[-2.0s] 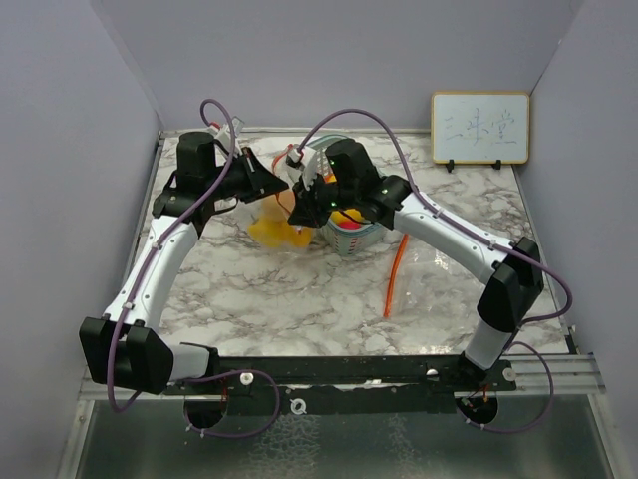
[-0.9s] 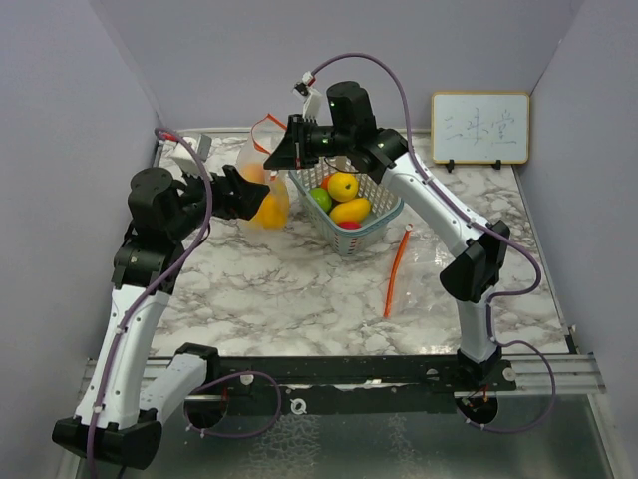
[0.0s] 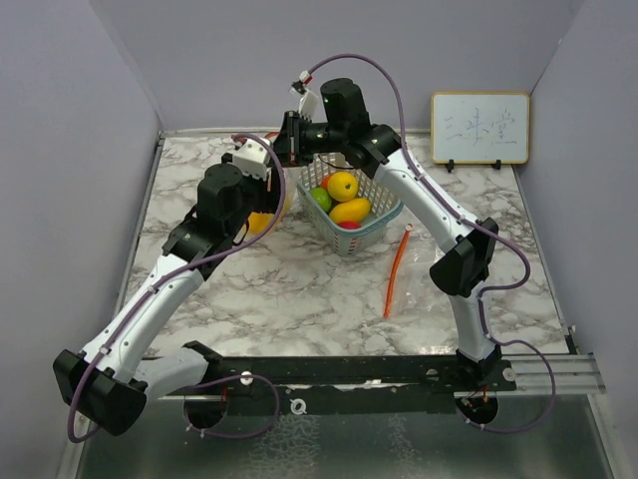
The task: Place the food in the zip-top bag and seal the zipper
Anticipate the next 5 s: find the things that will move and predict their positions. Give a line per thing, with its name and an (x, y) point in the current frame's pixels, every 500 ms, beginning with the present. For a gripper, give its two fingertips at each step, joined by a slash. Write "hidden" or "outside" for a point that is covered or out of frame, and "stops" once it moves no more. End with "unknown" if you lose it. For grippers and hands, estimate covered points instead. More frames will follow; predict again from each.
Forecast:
clear zip-top bag: (268, 194) (272, 199) (275, 206) (299, 217) (311, 227) (316, 233) (315, 233) (314, 233) (306, 229) (290, 224) (273, 217)
yellow bell pepper: (262, 221) (263, 228) (265, 237) (275, 248) (280, 250) (286, 255) (285, 254) (283, 252) (277, 248) (263, 240) (245, 230)
peach: hidden hidden (265, 203) (290, 214) (306, 222) (311, 228) (310, 227) (309, 225) (302, 220) (291, 213) (274, 208)
yellow lemon: hidden hidden (288, 219) (309, 239) (317, 253) (322, 260) (321, 260) (320, 258) (313, 253) (301, 246) (284, 240)
robot's left gripper: (255, 174)/(282, 183) (268, 177)/(268, 177) (261, 192)/(261, 192) (279, 198)/(279, 198) (298, 217)/(298, 217) (302, 216)/(302, 216) (298, 213)/(298, 213) (299, 212)/(299, 212) (296, 210)/(296, 210) (278, 200)/(278, 200) (238, 186)/(238, 186)
robot's right gripper: (259, 164)/(260, 164) (259, 164)/(260, 165) (295, 139)/(303, 139) (301, 150)/(295, 136) (311, 198)/(298, 184) (295, 193)/(286, 180) (295, 202)/(291, 192) (285, 204)/(282, 195) (286, 198)/(286, 196) (305, 193)/(305, 190) (314, 195)/(314, 193)

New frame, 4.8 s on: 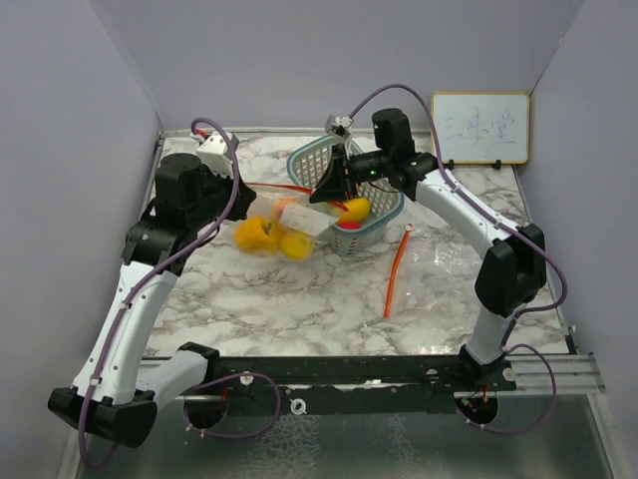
clear zip-top bag: (282, 222) (262, 213) (236, 210) (216, 237) (218, 270) (221, 276) stops
clear zip-top bag: (442, 280) (442, 280) (442, 280) (442, 280) (442, 280) (442, 280) (442, 280) (442, 280) (442, 280) (441, 282) (440, 265)
teal plastic basket: (346, 196) (346, 196) (346, 196) (346, 196) (356, 201) (358, 203) (358, 203) (358, 203) (354, 201) stops
yellow apple: (343, 187) (343, 187) (343, 187) (343, 187) (357, 195) stops
green apple: (318, 200) (318, 200) (318, 200) (318, 200) (329, 205) stops
orange: hidden (333, 185) (333, 185) (333, 185) (346, 192) stops
yellow mango: (350, 211) (350, 211) (350, 211) (350, 211) (359, 221) (361, 225) (361, 226) (361, 226) (357, 223) stops
red fruit: (349, 228) (349, 228) (349, 228) (349, 228) (355, 237) (356, 238) (356, 238) (356, 238) (352, 237) stops
yellow bell pepper: (255, 236) (232, 225) (207, 226) (197, 256) (205, 281) stops
peach: (285, 211) (262, 205) (221, 195) (211, 224) (223, 253) (232, 268) stops
yellow lemon: (295, 244) (272, 235) (238, 227) (222, 245) (228, 250) stops
robot's left gripper: (253, 192)/(253, 192) (222, 183)/(222, 183) (204, 184)/(204, 184) (193, 170)/(233, 160) (206, 151)/(244, 144) (208, 152)/(246, 146) (211, 151)/(249, 146) (219, 158)/(255, 153) (224, 158)/(259, 154) (225, 159)/(260, 155) (232, 156)/(262, 153)
robot's right gripper: (311, 197)/(311, 195) (316, 197)/(317, 195) (330, 157)/(346, 146) (394, 200)/(423, 205) (396, 215)/(424, 224) (357, 193)/(376, 198) (407, 173)/(435, 185) (412, 267)/(441, 279) (396, 258)/(423, 270) (395, 263)/(418, 272) (414, 260)/(416, 261)

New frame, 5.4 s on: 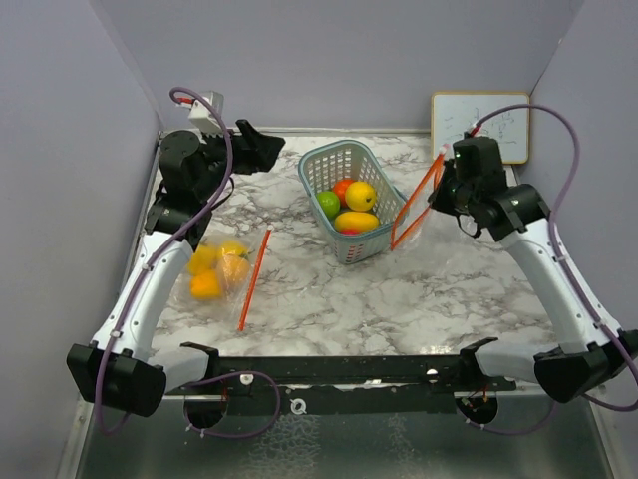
clear zip-top bag: (437, 222) (387, 155) (371, 160) (375, 160) (322, 164) (269, 169) (257, 202) (254, 197) (252, 194) (253, 192) (256, 190)
yellow apple: (361, 196) (361, 196) (361, 196) (361, 196) (361, 196) (361, 196) (361, 196) (361, 196) (361, 197) hidden (334, 130)
robot's left gripper: (260, 138)/(283, 139) (323, 113)/(337, 116) (350, 122)/(366, 131) (359, 138)/(365, 140) (307, 127)/(307, 127) (229, 120)/(229, 120) (230, 186)/(231, 186) (233, 182)/(234, 182) (232, 179)/(232, 179) (232, 178)/(232, 178) (240, 178)/(240, 178)
robot's right gripper: (432, 198)/(434, 199) (393, 129)/(395, 129) (370, 134)/(372, 134) (374, 134)/(375, 134) (399, 135)/(401, 135) (323, 152)/(324, 152) (308, 169)/(340, 160) (320, 178)/(355, 169) (348, 202)/(380, 190) (354, 204)/(373, 197) (338, 172)/(362, 164)

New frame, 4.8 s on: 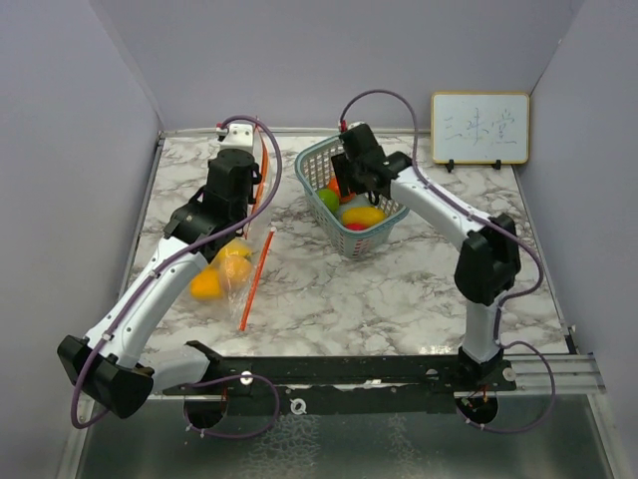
clear zip-top bag: (253, 191) (261, 191) (267, 195) (272, 186) (273, 185) (278, 186) (275, 182) (270, 183) (264, 184) (258, 185) (258, 185)
yellow apple: hidden (318, 138) (283, 156) (285, 167) (286, 178) (271, 210) (275, 206) (271, 207) (267, 208) (256, 207) (250, 209)
robot's left gripper: (237, 178)/(237, 178) (255, 179)/(255, 179) (266, 185)/(266, 185) (272, 180)/(272, 180) (271, 173)/(272, 173) (273, 173)/(274, 173) (270, 175)/(270, 175) (264, 175)/(264, 174) (257, 177)/(257, 177) stops
robot's right gripper: (346, 188)/(369, 181) (296, 147)/(312, 136) (279, 178)/(279, 171) (281, 187)/(291, 184) (277, 190)/(293, 183) (286, 185)/(315, 171) (344, 154)/(375, 152) (330, 194)/(357, 192) (312, 202)/(339, 203) (318, 203)/(339, 205) (318, 158)/(339, 157)

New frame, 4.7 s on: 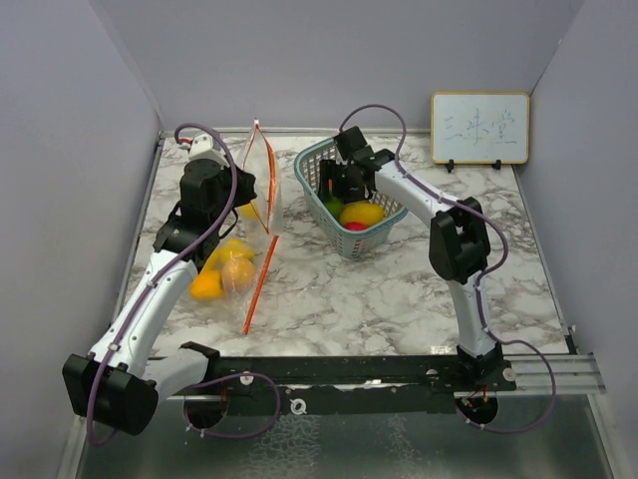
clear zip-top bag: (256, 185) (259, 186) (261, 187) (263, 189) (270, 190) (277, 191) stops
teal plastic basket: (351, 197) (351, 197) (351, 197) (351, 197) (351, 197) (351, 197) (351, 195) (354, 189) stops
yellow apple: (250, 207) (250, 210) (250, 213) (250, 216) (259, 214) (267, 212) stops
green apple: (332, 206) (315, 195) (299, 184) (282, 174) (279, 202) (280, 222) (282, 223) stops
orange: (342, 188) (342, 188) (342, 189) (342, 190) (342, 190) (342, 190) (342, 190) hidden (351, 180) stops
red fruit: (355, 230) (355, 230) (355, 230) (355, 230) (355, 230) (355, 230) (355, 228) (353, 221) stops
robot's left gripper: (252, 176)/(253, 176) (259, 180)/(259, 180) (266, 183)/(266, 183) (262, 182)/(262, 182) (267, 179)/(267, 179) stops
robot's right gripper: (321, 200)/(342, 200) (301, 139)/(318, 136) (267, 163)/(271, 160) (278, 173)/(294, 173) (271, 172)/(299, 167) (323, 149)/(356, 149) (323, 186)/(353, 182) (341, 193)/(368, 188) (354, 190)/(361, 189) (334, 162)/(364, 158) (337, 173)/(368, 169)

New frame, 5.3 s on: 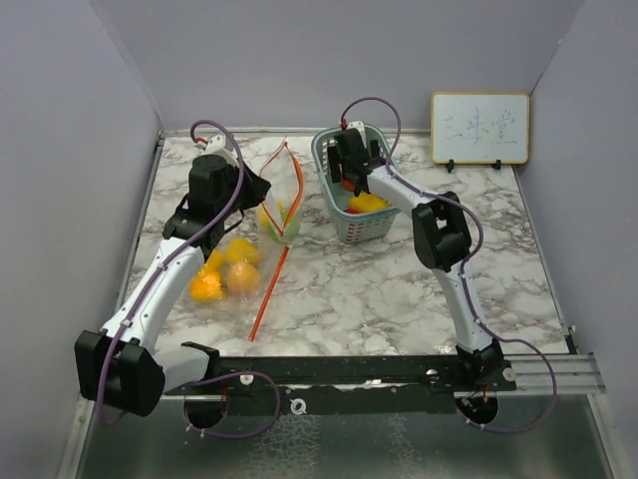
clear zip-top bag: (279, 195) (281, 197) (281, 197) (285, 199) (289, 202) (283, 204) (295, 205) stops
teal plastic basket: (359, 184) (360, 183) (360, 183) (360, 183) (360, 183) (360, 183) (360, 183) (361, 183) (366, 187) (373, 195) (373, 195)
orange: (352, 179) (353, 177) (347, 153) (322, 169) (297, 185) (300, 198) (298, 208) stops
yellow mango: (369, 204) (369, 203) (369, 203) (369, 203) (369, 203) (369, 203) (369, 203) (370, 202) (374, 206) (370, 189) (359, 155)
red fruit: (353, 216) (353, 215) (353, 215) (353, 215) (353, 215) (353, 215) (353, 215) (354, 214) (362, 219) (371, 228) (371, 228)
robot's left gripper: (269, 183)/(269, 183) (270, 186)/(270, 185) (269, 185)/(269, 185) (274, 186)/(274, 185) (279, 187)/(279, 187) (281, 183)/(281, 183) (283, 185)/(283, 185) stops
robot's right gripper: (341, 173)/(371, 168) (345, 173)/(372, 169) (330, 144)/(358, 139) (290, 165)/(296, 156) (283, 182)/(291, 181) (288, 170)/(312, 169) (306, 156)/(336, 152) (350, 190)/(381, 185) (357, 212)/(386, 205) (365, 215)/(384, 209) (325, 147)/(338, 139)

